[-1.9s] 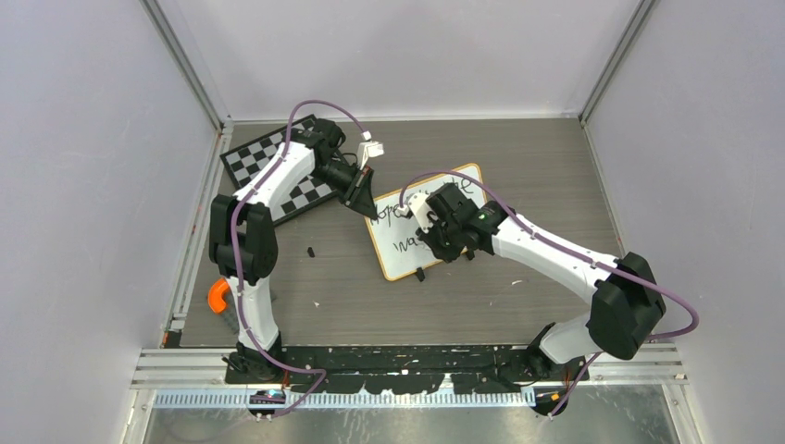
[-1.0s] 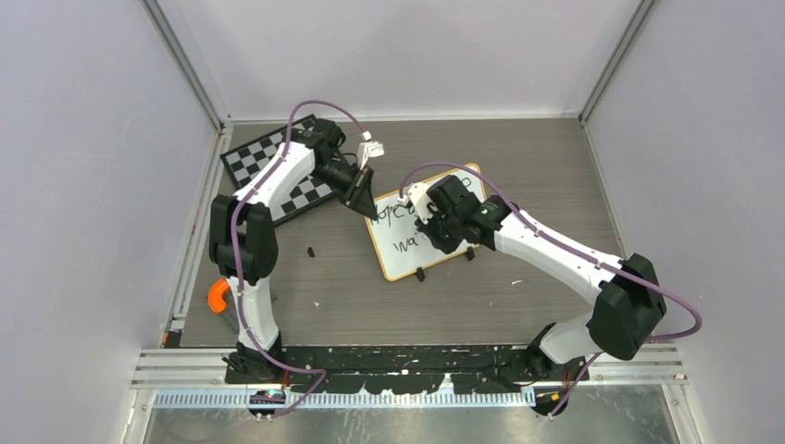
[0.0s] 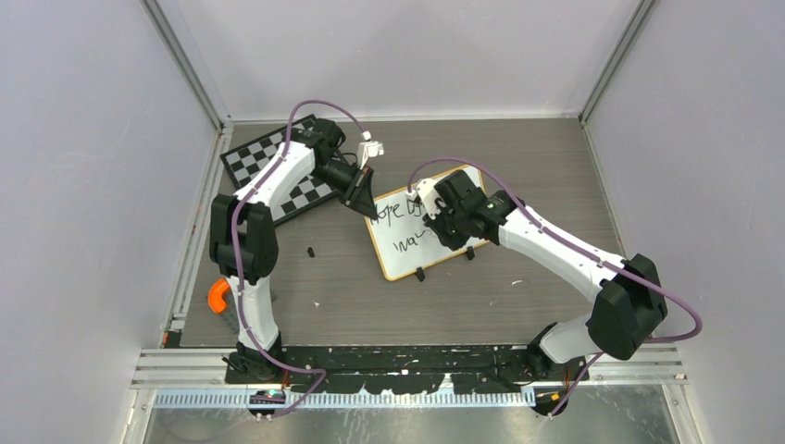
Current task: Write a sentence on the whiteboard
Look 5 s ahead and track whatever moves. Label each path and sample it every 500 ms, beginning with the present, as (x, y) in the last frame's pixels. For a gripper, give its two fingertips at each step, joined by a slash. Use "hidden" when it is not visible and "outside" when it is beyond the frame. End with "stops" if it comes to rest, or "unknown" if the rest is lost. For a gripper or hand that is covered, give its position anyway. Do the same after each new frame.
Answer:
white marker pen: (434, 226) (435, 226) (437, 231) (438, 232) (439, 234) (444, 233) (442, 226) (435, 223) (417, 227) (407, 228) (409, 223)
robot's left gripper: (378, 216)/(378, 217) (378, 216)/(378, 217) (378, 216)/(379, 216) (378, 216)/(379, 216) (378, 215)/(379, 216) (378, 215)/(379, 215) (377, 214)/(379, 216) (367, 189)/(375, 196) (387, 214)/(392, 222) (400, 231)/(401, 232) (396, 229)/(396, 230)
robot's right gripper: (445, 241)/(448, 237) (444, 240)/(447, 237) (446, 253)/(449, 249) (441, 262)/(444, 258) (442, 253)/(445, 249) (452, 254)/(455, 250) (454, 256)/(457, 252) (438, 230)/(441, 227) (413, 230)/(415, 228) (407, 237)/(409, 235) (404, 223)/(409, 220)

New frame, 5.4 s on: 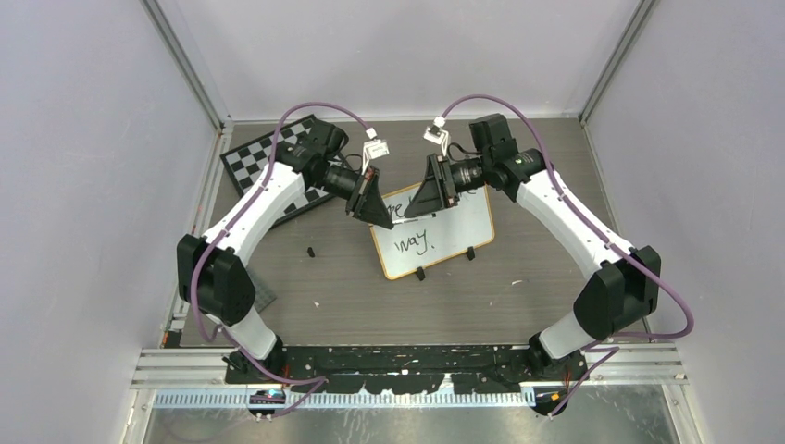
white marker pen: (410, 220) (413, 218) (413, 215) (414, 214) (415, 214) (415, 216) (415, 214) (417, 215) (417, 208) (413, 190) (397, 176)
black marker cap: (310, 251) (310, 251) (310, 251) (310, 251) (310, 251) (310, 251) (310, 251) hidden hidden (324, 168) (344, 171)
robot's left gripper: (394, 225)/(394, 225) (394, 227)/(394, 228) (396, 221)/(396, 221) (397, 218)/(397, 218) (388, 206)/(390, 211) (319, 219)/(328, 227) (309, 236)/(319, 249) (308, 237)/(317, 251) (311, 252)/(312, 254) (319, 187)/(321, 188) (345, 173)/(346, 173)
robot's right gripper: (406, 213)/(411, 213) (406, 204)/(410, 208) (404, 210)/(406, 212) (405, 218)/(407, 219) (407, 220)/(408, 220) (418, 219)/(419, 219) (420, 216)/(421, 216) (421, 217)/(422, 217) (421, 218)/(422, 218) (416, 191)/(418, 191) (403, 172)/(404, 173)

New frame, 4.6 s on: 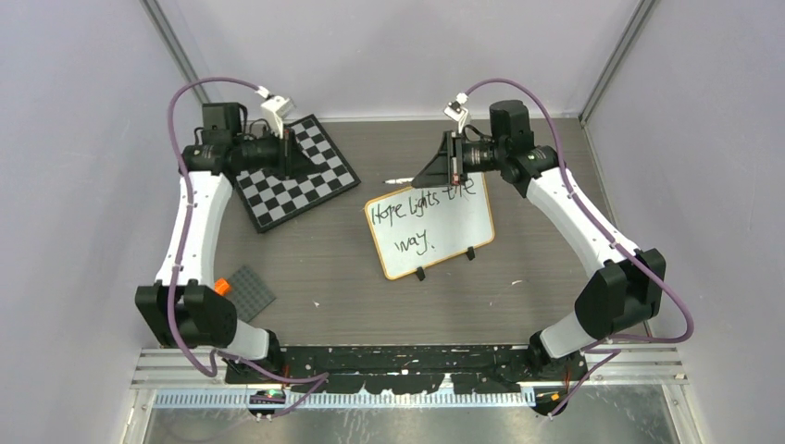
white marker pen: (410, 180) (391, 173) (388, 174) (389, 174) (389, 175) (389, 176) (389, 177) (388, 178) (389, 180) (393, 182) (398, 186)
black marker cap: (324, 168) (352, 173) (356, 174) (357, 176) (358, 178) (359, 179) (359, 179) (359, 178) (362, 181) (368, 185) (373, 189)
robot's left gripper: (318, 167)/(320, 168) (350, 173)/(350, 173) (352, 173)/(351, 173) (351, 178)/(351, 178) (353, 179)/(353, 180) (355, 181)/(354, 181) (355, 180)/(355, 181) (356, 179)/(356, 179) (361, 183)/(360, 183) (366, 184)/(366, 184) (372, 192)/(372, 192)
robot's right gripper: (414, 183)/(415, 184) (398, 176)/(399, 176) (395, 178)/(396, 178) (397, 178)/(397, 179) (396, 180)/(396, 181) (396, 182)/(397, 183) (396, 182)/(396, 183) (395, 183)/(395, 183) (394, 187)/(394, 187) (392, 186)/(392, 187) (393, 193)/(393, 193)

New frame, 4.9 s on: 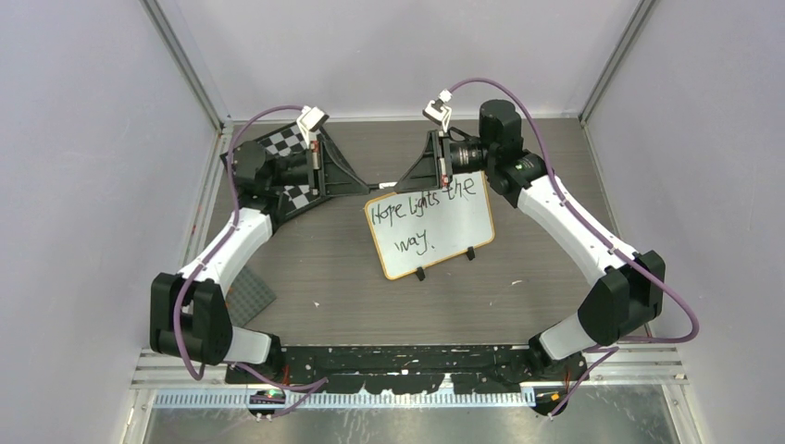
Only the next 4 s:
white marker pen: (399, 184) (397, 190) (394, 194) (401, 185) (371, 163) (326, 203) (327, 223) (339, 236) (345, 242)
black marker cap: (373, 186) (372, 194) (368, 197) (375, 189) (345, 172) (311, 208) (314, 229) (325, 248) (331, 256)
robot's left gripper: (372, 189)/(371, 190) (371, 197)/(371, 197) (369, 202)/(368, 202) (373, 192)/(373, 193) (341, 176)/(342, 176) (308, 211)/(310, 211) (310, 235)/(313, 237) (300, 244)/(313, 253) (282, 201)/(308, 213)
robot's right gripper: (393, 190)/(393, 191) (391, 198)/(391, 198) (386, 201)/(387, 201) (395, 188)/(399, 188) (432, 145)/(440, 146) (448, 172)/(462, 171) (459, 180)/(475, 180) (480, 178)/(498, 179) (530, 170)/(550, 177)

